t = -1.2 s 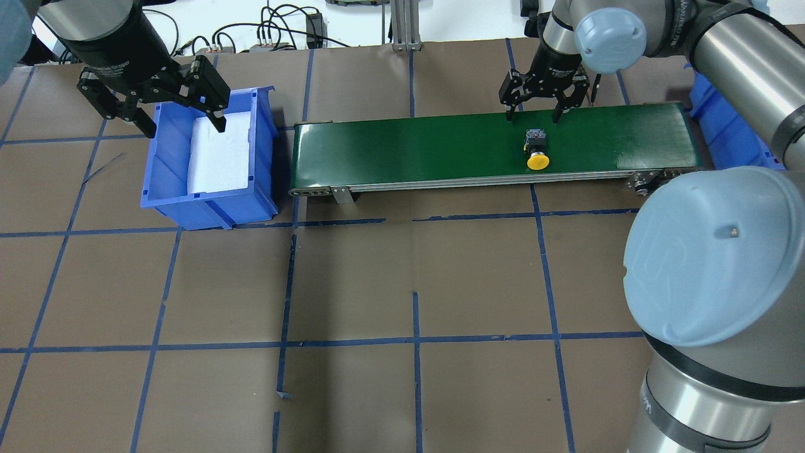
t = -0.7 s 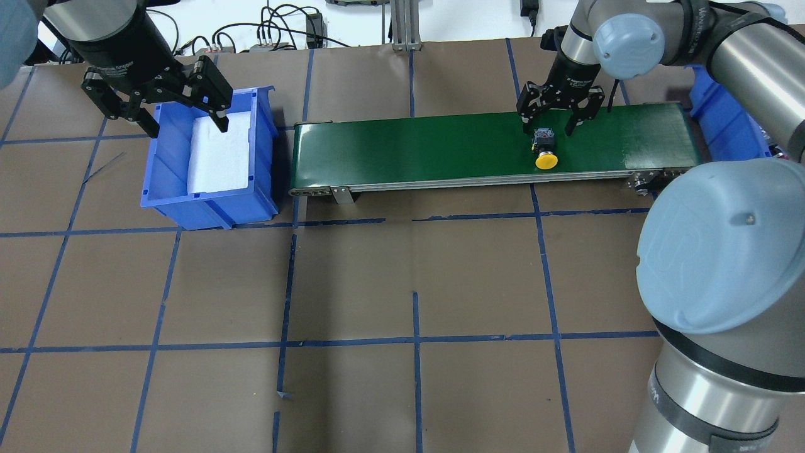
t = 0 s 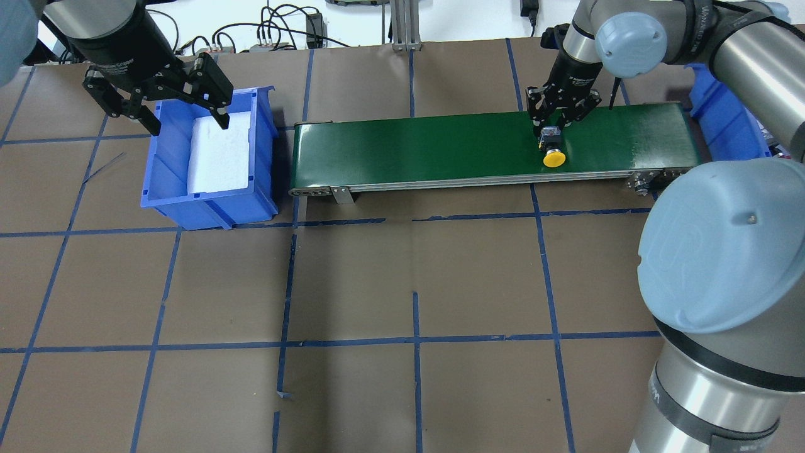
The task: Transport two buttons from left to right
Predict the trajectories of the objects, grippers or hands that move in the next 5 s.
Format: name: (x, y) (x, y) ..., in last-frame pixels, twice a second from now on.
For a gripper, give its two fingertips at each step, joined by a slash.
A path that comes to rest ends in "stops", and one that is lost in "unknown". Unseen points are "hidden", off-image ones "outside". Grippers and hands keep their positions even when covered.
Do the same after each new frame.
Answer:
yellow push button with black body: (552, 146) (594, 126) (677, 104) (737, 93) (792, 85) (800, 93) (786, 109) (775, 115) (770, 115) stops
robot's right gripper: (538, 135)/(555, 135) (574, 115)/(591, 114) (653, 90)/(671, 87) (730, 70)/(748, 65) (768, 65)/(786, 59) (773, 80)/(789, 75) (759, 97)/(774, 93) (752, 101)/(767, 97) (748, 100)/(763, 96) (747, 99)/(767, 94) (751, 91)/(773, 86)

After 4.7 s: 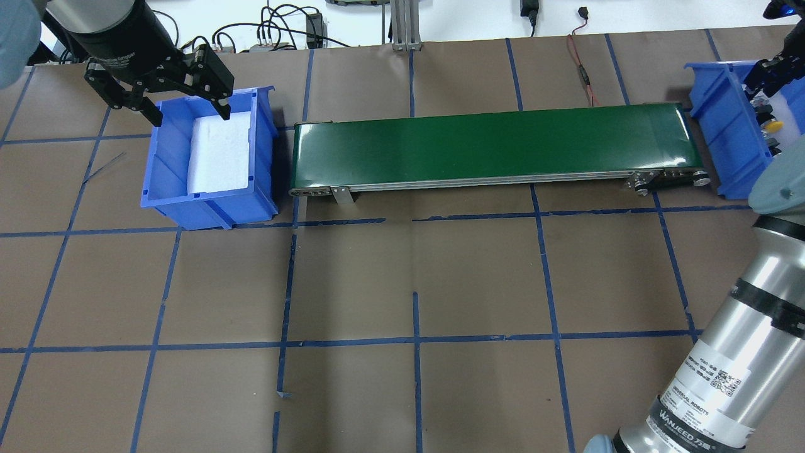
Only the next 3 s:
robot's right gripper: (747, 99)/(768, 93) (758, 81)/(780, 75) (748, 30)/(772, 21) outside (582, 5)/outside (568, 54)/(626, 41) (574, 105)/(637, 97)

